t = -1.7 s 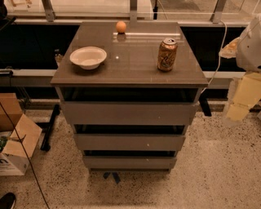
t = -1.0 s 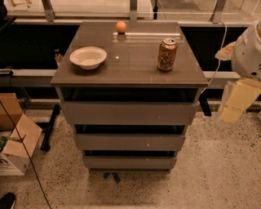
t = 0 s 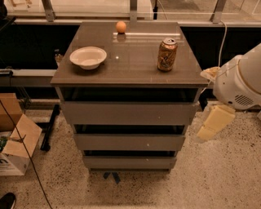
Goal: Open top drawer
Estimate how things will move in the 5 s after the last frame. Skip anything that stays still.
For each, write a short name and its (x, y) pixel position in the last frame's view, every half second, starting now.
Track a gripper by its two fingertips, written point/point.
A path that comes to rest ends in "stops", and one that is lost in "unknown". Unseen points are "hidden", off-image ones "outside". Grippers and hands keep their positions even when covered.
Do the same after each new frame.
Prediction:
robot gripper with yellow fingers: (201, 73)/(199, 140) (195, 79)/(189, 140) (192, 83)/(184, 141) (189, 86)/(178, 143) (185, 90)/(170, 142) (181, 93)/(164, 140) (179, 96)/(161, 139) (178, 97)/(159, 138) (178, 97)/(159, 136) (176, 97)/(157, 133) (171, 98)/(155, 127)

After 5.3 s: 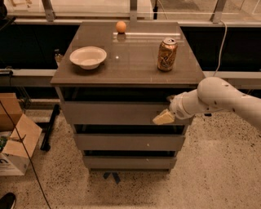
gray top drawer: (129, 107) (129, 110) (129, 111) (129, 112) (129, 113) (129, 113) (129, 113) (129, 115) stops
robot gripper with yellow fingers: (168, 98)/(155, 122) (165, 105)/(158, 117) (165, 104)/(159, 121) (166, 100)/(157, 127) (168, 96)/(156, 134) (167, 101)/(159, 135) (167, 110)/(162, 130) (167, 114)/(166, 125) (167, 116)/(165, 128) (167, 117)/(165, 131) (168, 117)/(167, 137)

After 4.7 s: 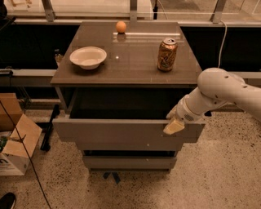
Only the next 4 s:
gray top drawer: (129, 117) (129, 117) (129, 117) (129, 118) (129, 120) (128, 123) (128, 123) (129, 123) (129, 125)
robot gripper with yellow fingers: (167, 117)/(165, 132) (169, 117)/(168, 140) (170, 116)/(171, 149) (171, 119)/(171, 142) (171, 124)/(172, 141) (172, 129)/(172, 143) (171, 129)/(172, 143) (172, 128)/(175, 151) (175, 127)/(183, 173)

